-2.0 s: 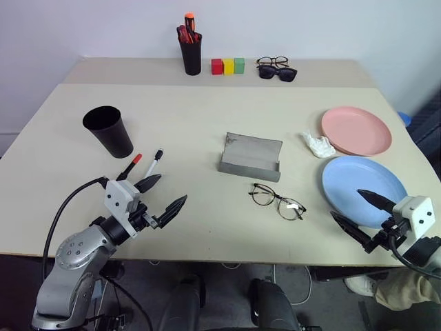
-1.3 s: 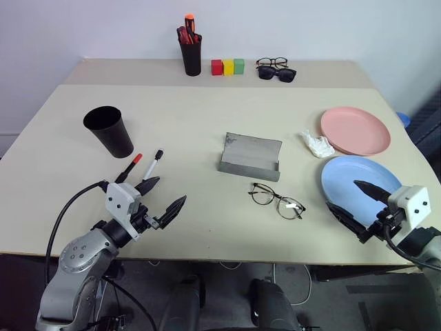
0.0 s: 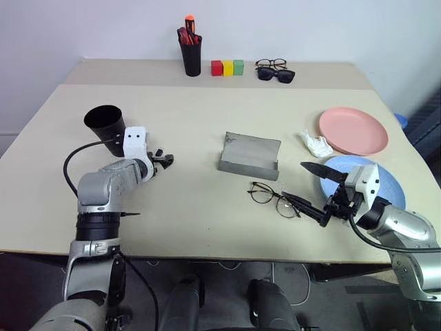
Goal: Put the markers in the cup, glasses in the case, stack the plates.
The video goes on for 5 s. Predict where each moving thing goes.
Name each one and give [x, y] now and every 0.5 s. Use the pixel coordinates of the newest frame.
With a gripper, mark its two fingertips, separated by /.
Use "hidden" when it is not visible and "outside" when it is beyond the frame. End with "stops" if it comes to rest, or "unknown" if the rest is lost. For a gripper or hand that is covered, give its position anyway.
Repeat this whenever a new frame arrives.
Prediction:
white marker with black cap: [152, 168] [150, 166] [156, 87] hidden hidden hidden hidden [108, 129] [106, 130] [108, 129] [110, 129]
red and black marker: hidden hidden hidden [125, 174] [125, 174] [123, 175] [119, 175] [116, 176] [124, 179] [134, 163] [105, 127]
gray glasses case: [251, 157] [251, 157] [249, 156] [249, 156] [249, 156] [248, 156] [245, 155] stops
round thin-framed glasses: [276, 199] [276, 199] [275, 199] [275, 199] [275, 199] [274, 198] [271, 198] stops
blue plate: [363, 191] [363, 191] [361, 190] [361, 190] [361, 190] [360, 189] [356, 187] [354, 186] [352, 185] [354, 187] [356, 187]
pink plate: [354, 131] [354, 131] [352, 130] [352, 130] [352, 130] [351, 130] [347, 129] [345, 128] [343, 128] [345, 128] [347, 129]
crumpled white tissue: [316, 145] [316, 145] [316, 144] [316, 144] [316, 144] [314, 144] [311, 143] [308, 142] [307, 142] [309, 142] [310, 143]
left gripper: [141, 155]/[172, 158] [145, 157]/[156, 155] [156, 71]/[163, 70] [113, 62]/[123, 62] [94, 70]/[109, 72] [86, 91]/[119, 96] [95, 128]/[124, 137] [105, 152]/[129, 165] [124, 165]/[134, 170] [137, 154]/[141, 156] [104, 118]/[109, 119]
right gripper: [281, 192]/[300, 163] [284, 197]/[304, 168] [269, 183]/[285, 153] [259, 182]/[273, 152] [254, 181]/[267, 151] [250, 180]/[264, 149] [247, 179]/[259, 147] [243, 179]/[254, 146] [249, 180]/[262, 148] [250, 176]/[264, 144] [246, 167]/[260, 135]

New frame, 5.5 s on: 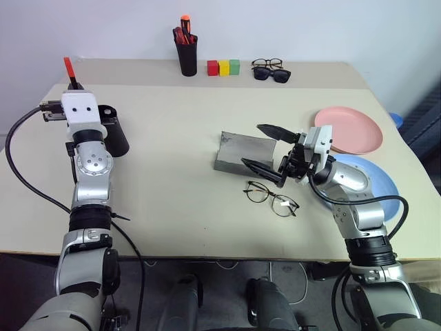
red and black marker: [76, 90] hidden [109, 126] [111, 124] [109, 125] [112, 124] stops
gray glasses case: [245, 155] [245, 155] [240, 155] [240, 152] [224, 171] [214, 186] [216, 196] [220, 192] [227, 173] [225, 172] [225, 184]
round thin-framed glasses: [271, 198] [271, 198] [267, 197] [269, 197] [269, 201] [271, 202] [272, 203] [280, 200] [288, 197] [296, 199] [298, 200]
left gripper: [72, 82]/[77, 82] [92, 90]/[116, 90] [223, 140]/[228, 157] [226, 160]/[229, 167] [208, 186]/[211, 191] [198, 202]/[201, 207] [199, 214]/[202, 220] [207, 208]/[210, 214] [222, 188]/[225, 192] [218, 186]/[221, 190] [211, 200]/[214, 205]
right gripper: [241, 159]/[256, 126] [245, 161]/[260, 129] [278, 175]/[300, 148] [289, 176]/[317, 150] [289, 175]/[317, 148] [287, 181]/[314, 155] [288, 193]/[314, 167] [289, 200]/[315, 174] [290, 197]/[315, 171] [289, 192]/[315, 167] [294, 194]/[319, 167]

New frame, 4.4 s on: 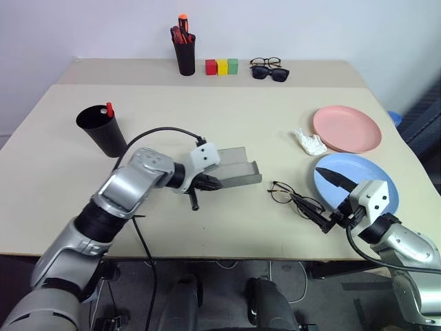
gray glasses case: [226, 169] [223, 184] [230, 186] stops
left gripper: [220, 182]/[223, 186] [209, 200]/[212, 205] [216, 202]/[219, 207] [219, 203]/[221, 207] [220, 201]/[221, 210] [220, 179]/[222, 201] [208, 177]/[212, 203] [204, 179]/[209, 206] [203, 181]/[209, 207] [201, 183]/[208, 208] [200, 184]/[207, 210]
right gripper: [289, 193]/[315, 168] [289, 190]/[315, 163] [310, 210]/[336, 183] [322, 218]/[350, 190] [319, 220]/[345, 189] [299, 211]/[318, 184] [295, 210]/[307, 185] [292, 205]/[301, 187] [292, 203]/[299, 188] stops

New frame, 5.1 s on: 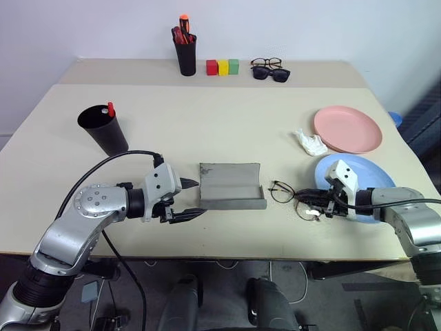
round thin-framed glasses: [296, 200] [296, 201] [299, 201] [299, 201] [297, 202] [299, 200] [302, 191] [305, 185] stops
blue plate: [357, 188] [357, 188] [357, 188] [357, 188] [357, 188] [357, 188] [362, 189] [364, 190] [364, 190] [364, 189] [363, 175]
right gripper: [293, 197]/[295, 193] [293, 196]/[295, 193] [297, 200]/[300, 193] [296, 198]/[299, 194] [293, 197]/[295, 193] [296, 200]/[298, 197] [297, 208]/[303, 189] [297, 204]/[305, 182] [295, 193]/[305, 173] [304, 187]/[314, 169] [303, 193]/[312, 175]

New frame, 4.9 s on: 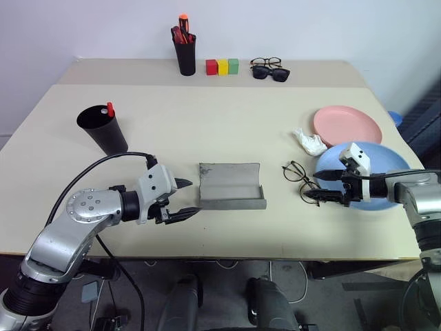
gray glasses case: [232, 187] [232, 187] [232, 187] [229, 187] [229, 187] [233, 189] [234, 188] [236, 190] [237, 196] [238, 198] [238, 199]
round thin-framed glasses: [303, 183] [302, 183] [296, 183] [288, 170] [230, 163] [233, 182] [233, 187] [234, 188] [236, 195] hidden hidden
left gripper: [194, 183]/[202, 208] [192, 185]/[202, 210] [192, 186]/[202, 211] [193, 182]/[203, 208] [177, 197]/[183, 224] [173, 192]/[180, 220] [179, 162]/[187, 181] [204, 136]/[205, 139] [211, 174]/[212, 178] [229, 181]/[230, 185] [249, 162]/[251, 190]
right gripper: [303, 193]/[312, 175] [300, 194]/[309, 176] [299, 185]/[300, 182] [291, 173]/[293, 170] [233, 166]/[234, 163] [246, 189]/[247, 177] [263, 207]/[269, 179] [292, 219]/[307, 190] [295, 220]/[315, 193] [307, 202]/[332, 182] [313, 193]/[340, 177]

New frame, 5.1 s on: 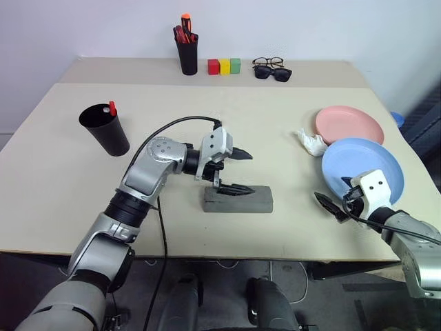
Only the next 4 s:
white marker with black cap: [111, 127] [111, 127] [111, 127] [106, 129] [101, 131] stops
red and black marker: [114, 123] [114, 123] [114, 123] [109, 125] [104, 127] stops
blue plate: [363, 173] [362, 174] [378, 143] [359, 134] [340, 124] [335, 122] stops
pink plate: [350, 130] [352, 123] [344, 128] [339, 127] [335, 126] stops
crumpled white tissue: [313, 143] [311, 143] [310, 143] [306, 142] [301, 141] [302, 127] [307, 103] [320, 101] [316, 122]
left gripper: [253, 158]/[256, 191] [251, 149]/[257, 180] [249, 152]/[256, 183] [239, 151]/[249, 181] [229, 150]/[243, 178] [226, 150]/[241, 178] [224, 149]/[240, 176] [222, 145]/[239, 171] [220, 142]/[238, 167]
right gripper: [314, 192]/[341, 177] [324, 184]/[330, 182] [339, 156]/[345, 152] [315, 149]/[324, 142] [290, 142]/[304, 131] [291, 131]/[302, 123] [302, 110]/[308, 106] [322, 101]/[332, 97] [327, 108]/[345, 103]

